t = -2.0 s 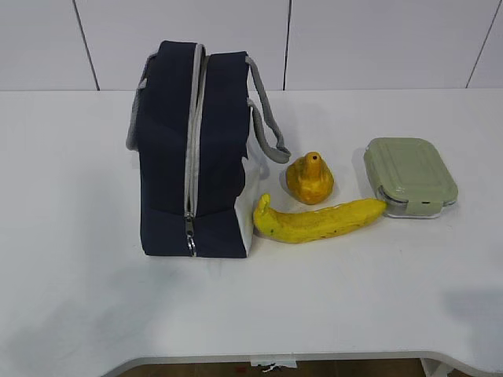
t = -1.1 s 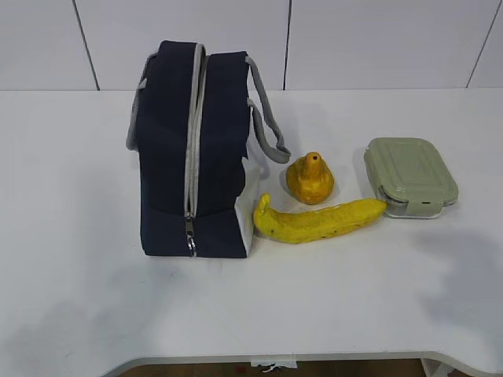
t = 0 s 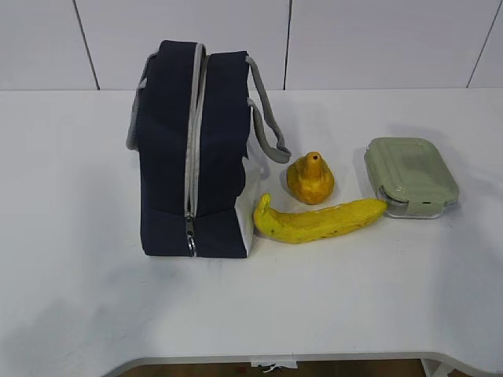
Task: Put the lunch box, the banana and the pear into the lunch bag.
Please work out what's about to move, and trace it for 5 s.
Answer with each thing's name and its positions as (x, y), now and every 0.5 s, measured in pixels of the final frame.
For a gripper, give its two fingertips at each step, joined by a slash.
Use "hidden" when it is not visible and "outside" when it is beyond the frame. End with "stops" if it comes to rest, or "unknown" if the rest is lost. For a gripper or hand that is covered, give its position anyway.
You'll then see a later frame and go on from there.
lunch box with green lid: (411, 177) (411, 177) (411, 177) (411, 177) (411, 177) (411, 177) (411, 177) (405, 175) (403, 174) (423, 140) (426, 107)
robot's right gripper: outside outside (501, 126)/outside (476, 137)/(497, 160) (449, 153)/(467, 176) (425, 160)/(441, 181) (419, 163)/(434, 182) (420, 162)/(430, 176) (419, 161)/(429, 177) (437, 144)/(450, 161) (458, 80)/(471, 100)

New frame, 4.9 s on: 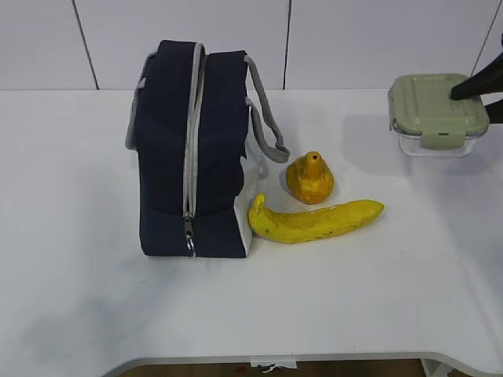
lunch box with green lid: (438, 114) (391, 84) (344, 54) (298, 41) (266, 36) (248, 33) (223, 49) (224, 84) (221, 101) (208, 132) (200, 146)
yellow pear: (310, 179) (310, 179) (310, 179) (310, 179) (310, 179) (310, 179) (310, 179) (316, 178) (332, 178) (336, 179) (338, 179)
robot's left gripper: outside outside outside/(1, 163) (66, 91)/(92, 80) (113, 85)/(134, 70) (151, 105)/(154, 103) (152, 101)/(153, 100) (149, 95)/(150, 95) (145, 98)/(146, 98) (143, 102)/(144, 101) (147, 118)/(147, 118)
robot's right gripper: (454, 96)/(468, 115) (451, 20)/(460, 46) outside/(377, 26) (316, 7)/(329, 34) (285, 1)/(297, 31) (267, 2)/(280, 32) (248, 15)/(263, 43) (263, 70)/(280, 88) (224, 83)/(243, 98) (205, 123)/(223, 135) (204, 149)/(220, 161)

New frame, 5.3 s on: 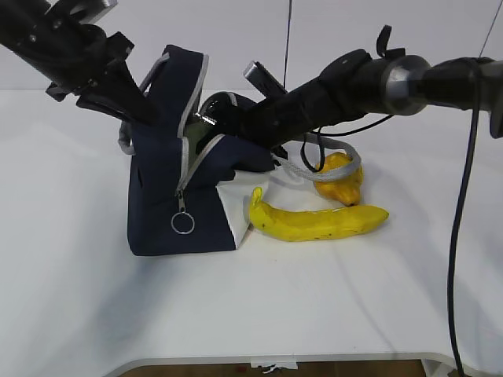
lunch box with green lid: (196, 153) (196, 157) (196, 160) (195, 161) stops
yellow pear: (339, 178) (344, 188) stops
robot's left gripper: (148, 119)/(149, 119) (148, 120)/(149, 119) (147, 121)/(148, 120) (142, 125)/(143, 125) (141, 126)/(142, 126) (139, 127)/(140, 127) (138, 128)/(139, 128) (138, 129)/(139, 128) (136, 130)/(137, 130) stops
robot's right gripper: (202, 149)/(221, 161) (208, 132)/(238, 145) (234, 83)/(267, 88) (284, 77)/(322, 76) (330, 151)/(359, 135) (310, 195)/(320, 168) (300, 225)/(305, 196) (298, 237)/(302, 208) (297, 236)/(301, 207) (298, 241)/(301, 212) (292, 242)/(296, 214)

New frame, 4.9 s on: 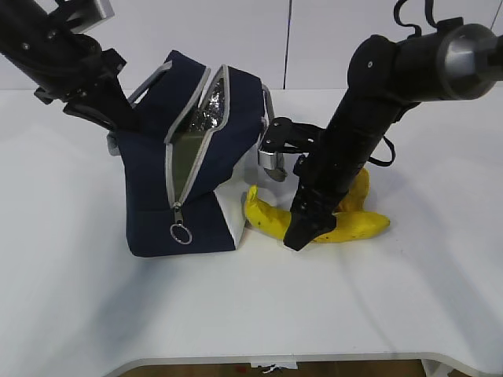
navy lunch bag: (191, 152) (191, 152) (190, 151) (190, 151) (190, 151) (192, 151) (193, 150) (196, 151) (204, 144) stops
lunch box with green lid: (192, 163) (192, 163) (192, 163) (192, 163) (192, 163) (192, 163) (193, 163) (196, 163) (206, 162) stops
yellow banana: (313, 224) (312, 229) (310, 202) (320, 188) (335, 198) (302, 144) (232, 86) (211, 88) (214, 104) (206, 126) (205, 130)
robot's left gripper: (134, 131)/(135, 131) (134, 131)/(135, 131) (133, 132)/(134, 131) (133, 132)/(134, 132) (133, 132)/(134, 132) (144, 125)/(145, 125) (147, 123)/(148, 122) (147, 116)/(148, 116) (163, 87)/(163, 87) stops
robot's right gripper: (293, 242)/(297, 214) (293, 234)/(295, 219) (288, 204)/(294, 191) (296, 184)/(307, 175) (312, 211)/(326, 202) (267, 105)/(284, 104) (197, 26)/(214, 45) (208, 84)/(224, 97) (200, 91)/(219, 104) (204, 90)/(237, 104) (275, 109)/(311, 111)

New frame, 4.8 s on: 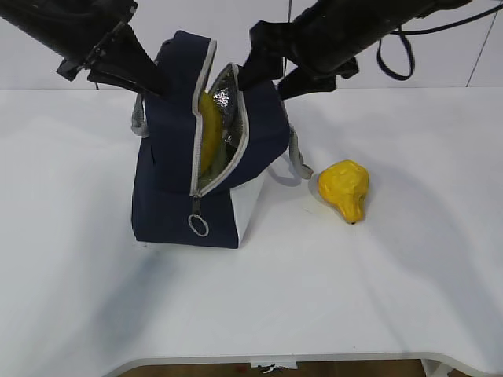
robot's right gripper: (244, 86)/(278, 94) (322, 139)/(361, 134) (337, 144)/(377, 137) (336, 167)/(376, 162) (328, 167)/(367, 163) (324, 174)/(362, 171) (324, 176)/(361, 172) (332, 179)/(360, 176) (329, 177)/(353, 175) (344, 175)/(369, 172) (354, 208)/(379, 205)

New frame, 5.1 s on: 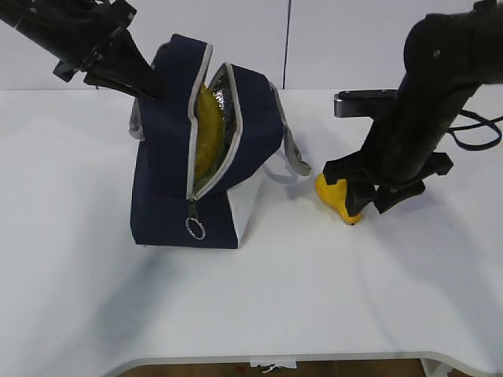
yellow pear: (342, 189) (342, 189) (341, 189) (341, 187) (340, 187) (340, 187) (340, 187) (342, 188) (352, 181) (361, 127) (324, 52)
robot's right gripper: (350, 209)/(375, 206) (343, 205)/(367, 202) (341, 211)/(364, 208) (339, 215)/(362, 211) (338, 213)/(361, 210) (337, 218)/(360, 214) (338, 219)/(358, 215) (342, 221)/(358, 218) (354, 222)/(370, 218) (380, 165)/(399, 161) (299, 78)/(316, 81)

